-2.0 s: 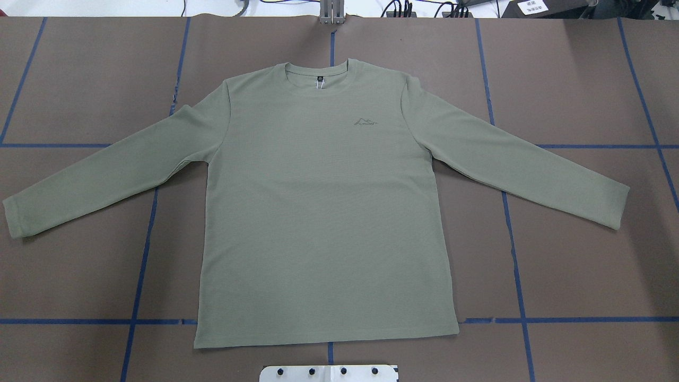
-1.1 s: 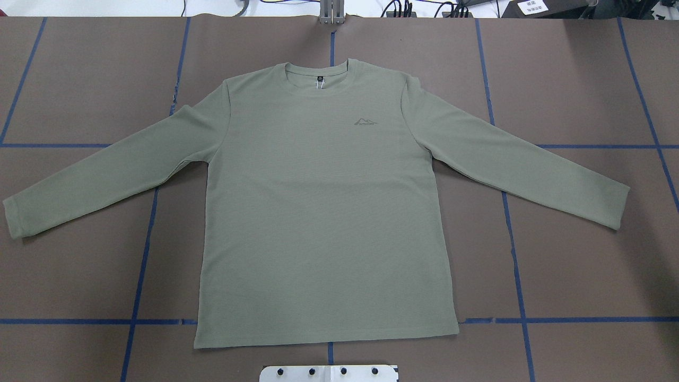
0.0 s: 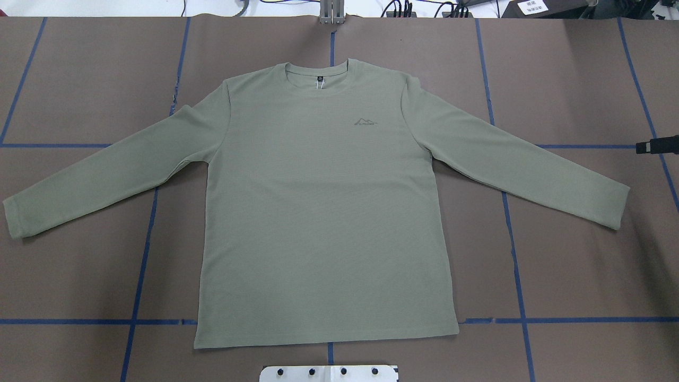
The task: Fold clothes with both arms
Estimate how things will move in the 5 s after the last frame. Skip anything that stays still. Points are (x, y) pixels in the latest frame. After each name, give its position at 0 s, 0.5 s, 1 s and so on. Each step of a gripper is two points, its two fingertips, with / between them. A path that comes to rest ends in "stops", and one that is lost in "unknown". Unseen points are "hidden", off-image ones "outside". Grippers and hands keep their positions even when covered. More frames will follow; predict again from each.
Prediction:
robot's right gripper: (636, 150)/(670, 148) (617, 176)/(647, 175) (606, 186)/(633, 184) (608, 190)/(632, 188) (610, 189)/(626, 188) (617, 188)/(617, 188) (618, 182)/(627, 182) (610, 177)/(629, 176) stops

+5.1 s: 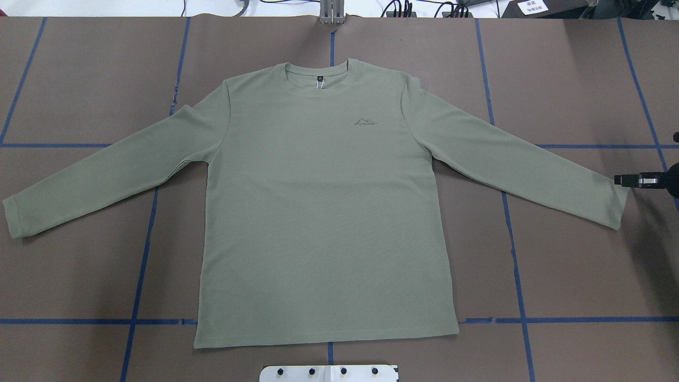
robot's right gripper: (614, 180)/(631, 179) (614, 181)/(630, 180) (612, 182)/(627, 181) (613, 184)/(626, 184) (615, 185)/(625, 184) (617, 186)/(626, 185) (620, 185)/(620, 185) (610, 168)/(610, 168) (585, 124)/(585, 124) (497, 64)/(497, 64) (343, 41)/(343, 42)

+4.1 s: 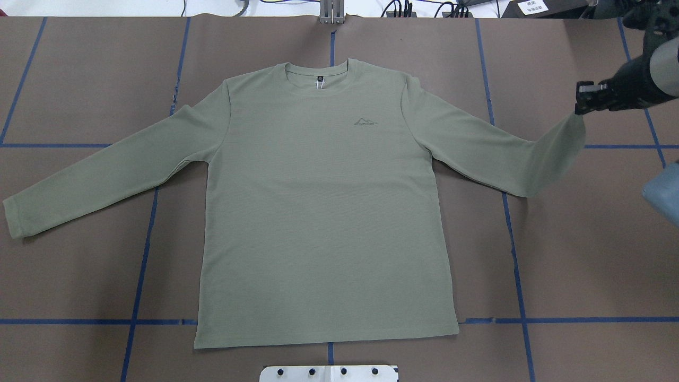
green long-sleeved shirt: (319, 199) (314, 201) (308, 203) (303, 205) stops
robot's left gripper: outside outside outside outside outside outside outside outside outside outside outside/(9, 195)
robot's right gripper: (573, 107)/(573, 107) (461, 54)/(461, 54) (313, 50)/(313, 50) (250, 106)/(250, 106) (227, 115)/(227, 115) (206, 101)/(218, 104) (191, 64)/(237, 77) (280, 30)/(329, 36) (435, 38)/(483, 33) (506, 55)/(552, 46) (514, 60)/(560, 51)

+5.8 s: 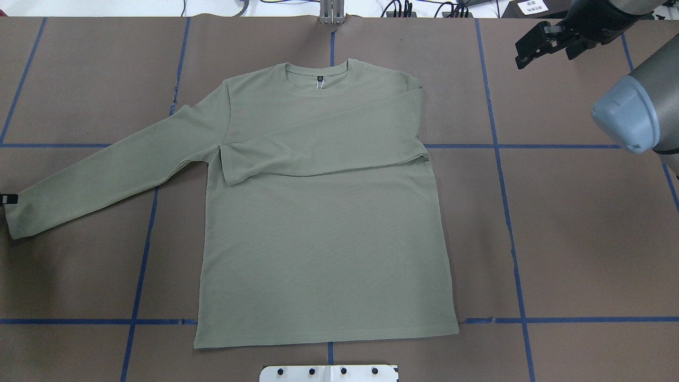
green long-sleeved shirt: (302, 205) (302, 205) (302, 205) (302, 205) (302, 205) (302, 205) (304, 205) (308, 204) (315, 205) (323, 207) (324, 208)
robot's left gripper: (1, 196)/(18, 199) outside/(13, 203) outside/(14, 202) (2, 201)/(17, 204) (4, 203)/(15, 205) (11, 203)/(12, 203) (25, 194)/(26, 194) (56, 154)/(56, 154) (166, 103)/(166, 103) (320, 91)/(321, 91) (385, 131)/(385, 131)
robot's right gripper: (519, 65)/(565, 56) (520, 66)/(566, 57) (522, 67)/(568, 58) (522, 68)/(569, 59) (523, 69)/(570, 60) (524, 69)/(570, 61) (523, 70)/(570, 61) (526, 72)/(572, 64) (528, 75)/(574, 66) stops

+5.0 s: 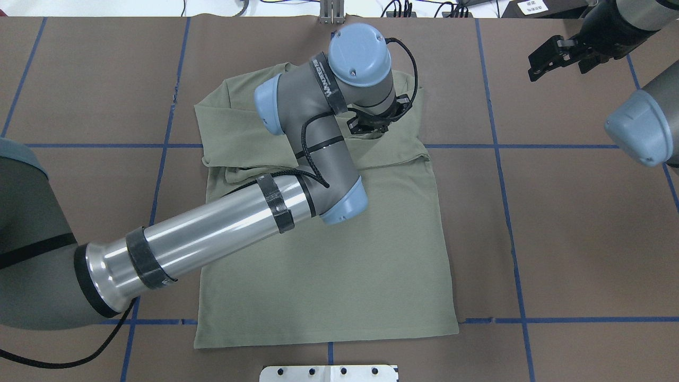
robot's left gripper: (384, 129)/(384, 128) (402, 151)/(412, 146) (387, 144)/(424, 129) (305, 151)/(347, 146) (224, 191)/(267, 186) (224, 263)/(250, 252) (206, 320)/(229, 307) (190, 343)/(214, 329) stops
robot's right gripper: (532, 77)/(578, 70) (532, 78)/(578, 70) (521, 79)/(568, 74) (453, 117)/(499, 118) (411, 198)/(454, 205) (426, 257)/(466, 271) (423, 278)/(460, 294) stops

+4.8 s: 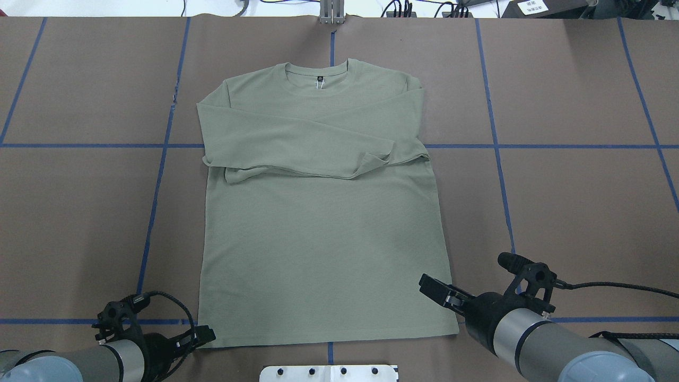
robot's left gripper: (192, 346)/(214, 334) (193, 347)/(215, 335) (202, 345)/(215, 337) (210, 339)/(211, 339) (218, 337)/(219, 336) stops
robot's right gripper: (422, 279)/(460, 295) (422, 279)/(460, 295) (422, 279)/(460, 295) (422, 280)/(459, 297) (432, 289)/(462, 309) (435, 300)/(465, 319) (436, 306)/(465, 324) (436, 312)/(463, 327) (437, 313)/(461, 326) (441, 319)/(451, 325) (445, 318)/(447, 319)

